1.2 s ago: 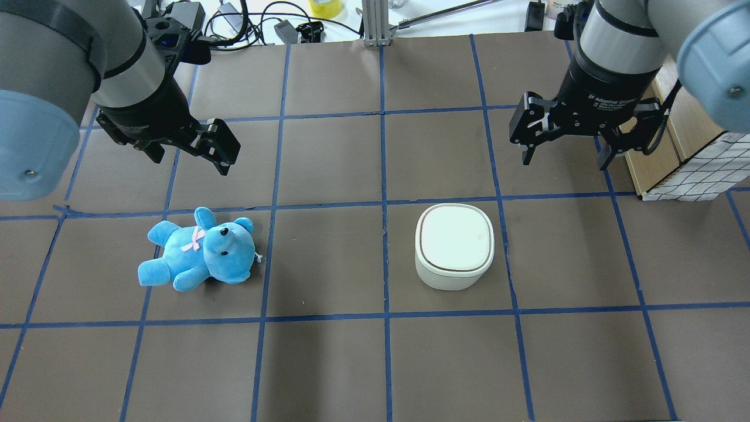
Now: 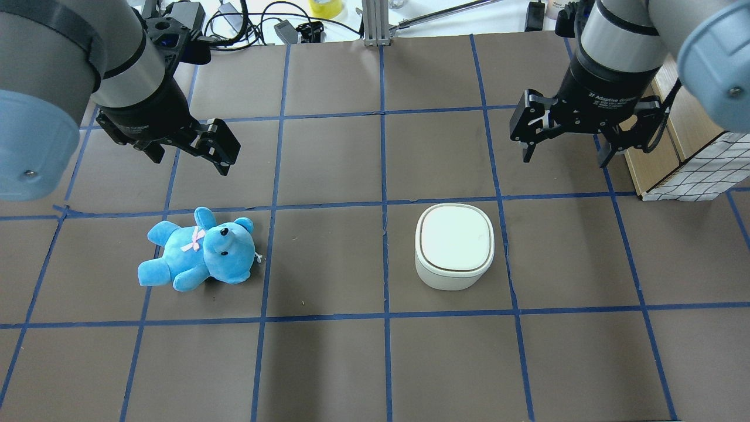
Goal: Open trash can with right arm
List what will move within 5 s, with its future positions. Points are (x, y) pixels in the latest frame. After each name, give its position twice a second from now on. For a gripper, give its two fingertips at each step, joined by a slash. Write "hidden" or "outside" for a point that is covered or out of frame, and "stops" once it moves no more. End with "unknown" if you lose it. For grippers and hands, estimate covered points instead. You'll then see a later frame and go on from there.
robot's right gripper: (529, 158)/(598, 164) (529, 158)/(598, 164) (529, 159)/(598, 164) (530, 160)/(599, 166) (528, 161)/(598, 167) (525, 165)/(594, 170) (514, 177)/(578, 182) (501, 200)/(545, 204) (496, 218)/(506, 219) (493, 224)/(494, 224) (486, 231)/(486, 231)

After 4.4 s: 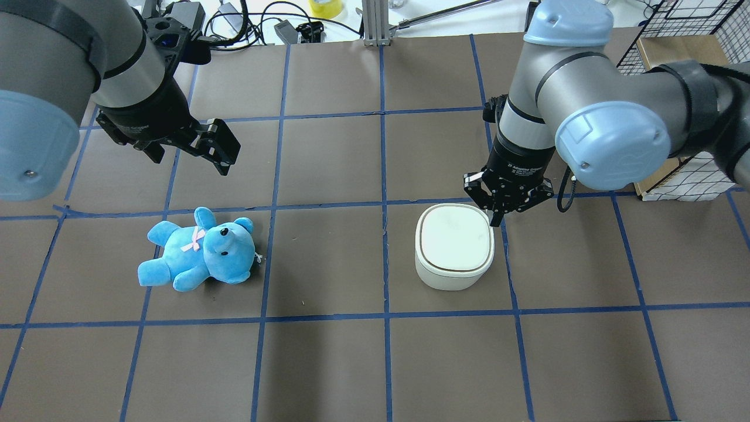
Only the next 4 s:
robot's right gripper: (495, 223)/(495, 223) (486, 230)/(486, 230) (484, 237)/(485, 237) (484, 239)/(484, 239) (483, 241)/(484, 241) (484, 230)/(484, 230) (490, 187)/(504, 188) (496, 155)/(554, 156) (512, 150)/(576, 152)

